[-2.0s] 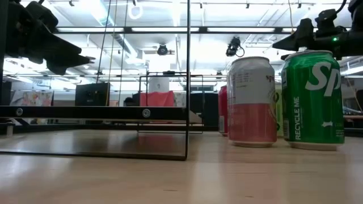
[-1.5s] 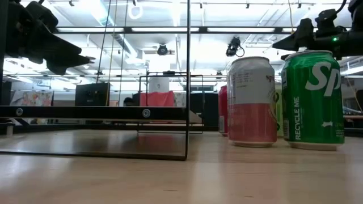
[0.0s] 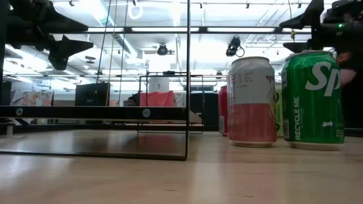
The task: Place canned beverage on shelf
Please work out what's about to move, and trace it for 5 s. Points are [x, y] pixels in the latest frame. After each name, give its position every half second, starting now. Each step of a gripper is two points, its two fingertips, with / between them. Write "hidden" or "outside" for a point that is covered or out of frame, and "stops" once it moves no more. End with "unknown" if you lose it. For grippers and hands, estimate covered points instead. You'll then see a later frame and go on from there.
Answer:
robot's left gripper: [92, 45]/[87, 29] [88, 4]/outside [97, 12]/outside [111, 23]/[111, 14] [123, 42]/[124, 35] [130, 37]/[131, 29] [140, 40]/[144, 34] [142, 43]/[145, 38] stops
robot's right gripper: [280, 25]/[283, 45] [280, 15]/[277, 38] [262, 25]/[263, 43] [250, 49]/[258, 58] [247, 70]/[254, 72] [245, 69]/[251, 71] [244, 75]/[251, 77] [246, 78]/[252, 78] [250, 77]/[256, 77] [257, 79]/[260, 80] [256, 87]/[256, 85]

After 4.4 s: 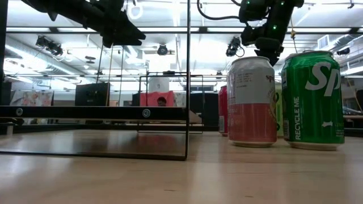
red Fanta can: hidden hidden hidden hidden hidden hidden hidden hidden [234, 53] [211, 50] [203, 48]
robot's left gripper: [141, 43]/[145, 38] [141, 43]/[145, 38] [142, 42]/[146, 37] [141, 43]/[145, 38] [141, 44]/[145, 39] [141, 44]/[145, 39] [141, 44]/[145, 39] [141, 44]/[145, 39] [141, 45]/[145, 39] [139, 48]/[139, 43] [156, 40]/[157, 32]
robot's right gripper: [258, 79]/[261, 79] [255, 86]/[256, 85] [253, 92]/[251, 90] [256, 100]/[253, 100] [256, 106]/[255, 106] [258, 101]/[261, 101] [255, 80]/[259, 82] [247, 58]/[251, 64] [233, 42]/[237, 51] [205, 37]/[207, 46] [200, 35]/[201, 43]

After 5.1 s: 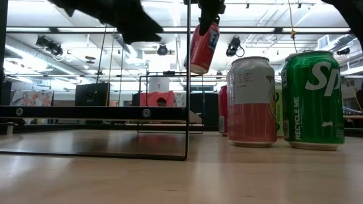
red Fanta can: [202, 48] [196, 41] [192, 37] [190, 41] [185, 50] [169, 56] [150, 61] [139, 66] [140, 70] [143, 77] [147, 88]
robot's left gripper: [162, 39]/[164, 31] [183, 44]/[188, 36] [189, 49]/[193, 42] [187, 54]/[190, 48] [182, 61]/[185, 57] [177, 66]/[179, 62] [152, 64]/[153, 59] [139, 71]/[141, 68] [141, 79]/[143, 78] [142, 88]/[143, 86] [149, 98]/[149, 97]
robot's right gripper: [200, 34]/[200, 42] [196, 25]/[194, 35] [192, 21]/[191, 32] [186, 17]/[186, 29] [195, 2]/[197, 14] [202, 0]/[204, 10] [198, 17]/[201, 24] [205, 25]/[211, 32] [218, 30]/[224, 38] [216, 30]/[222, 38] [216, 29]/[221, 39]

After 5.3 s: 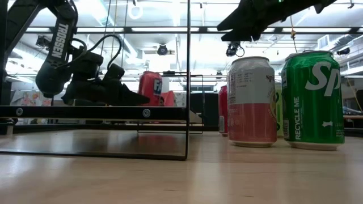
robot's left gripper: [150, 102]/[149, 100] [150, 104]/[150, 103] [146, 102]/[146, 101] [138, 89]/[138, 88] [136, 80]/[137, 79] [133, 77]/[134, 76] [137, 77]/[137, 75] [135, 82]/[137, 85] [130, 57]/[132, 57] [131, 50]/[133, 47] [133, 49]/[133, 43]
robot's right gripper: [217, 29]/[221, 39] [217, 28]/[221, 39] [217, 28]/[221, 39] [217, 28]/[221, 39] [224, 44]/[228, 53] [229, 62]/[235, 66] [240, 70]/[246, 73] [246, 75]/[251, 76] [251, 78]/[254, 79] [258, 83]/[260, 82] [270, 99]/[270, 98]

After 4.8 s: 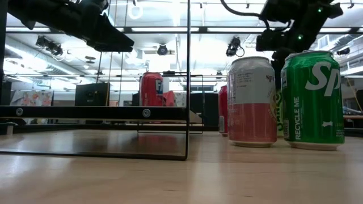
light green Sanzo can: [277, 111] [278, 111] [273, 90] [247, 68] [215, 62] [188, 64] [179, 81] [178, 94] stops
red Coca-Cola can: [231, 111] [231, 111] [231, 111] [225, 111] stops
robot's left gripper: [133, 49]/[133, 43] [134, 49]/[133, 40] [134, 49]/[132, 40] [134, 49]/[132, 40] [133, 50]/[132, 41] [133, 50]/[132, 41] [132, 52]/[131, 43] [131, 55]/[130, 45] stops
robot's right gripper: [266, 96]/[268, 94] [271, 100]/[272, 100] [262, 79]/[263, 81] [243, 58]/[243, 59] [207, 40]/[207, 43] [186, 53]/[186, 55] [175, 76]/[176, 77] [172, 78]/[174, 79] [188, 52]/[189, 53] [211, 63]/[215, 64] [220, 86]/[231, 86]

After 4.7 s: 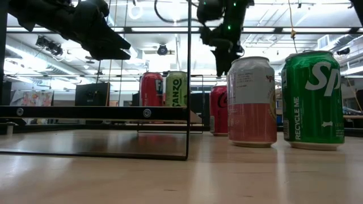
red soda can: hidden hidden hidden hidden hidden [224, 61] [200, 39] [182, 40] [179, 36] [178, 39] [171, 52]
robot's left gripper: [130, 57]/[130, 47] [130, 58]/[130, 47] [130, 58]/[130, 47] [130, 58]/[129, 48] [129, 59]/[129, 49] [129, 59]/[129, 49] [132, 50]/[126, 35] [156, 39]/[154, 25] [176, 49]/[178, 39] [176, 49]/[178, 40] [168, 60]/[169, 54]
robot's right gripper: [218, 77]/[226, 76] [219, 92]/[231, 92] [230, 102]/[240, 101] [232, 102]/[238, 102] [237, 84]/[242, 83] [227, 34]/[232, 40] [203, 20]/[206, 31] [188, 20]/[190, 32] [184, 17]/[187, 29] [184, 14]/[186, 27] outside/[196, 13]

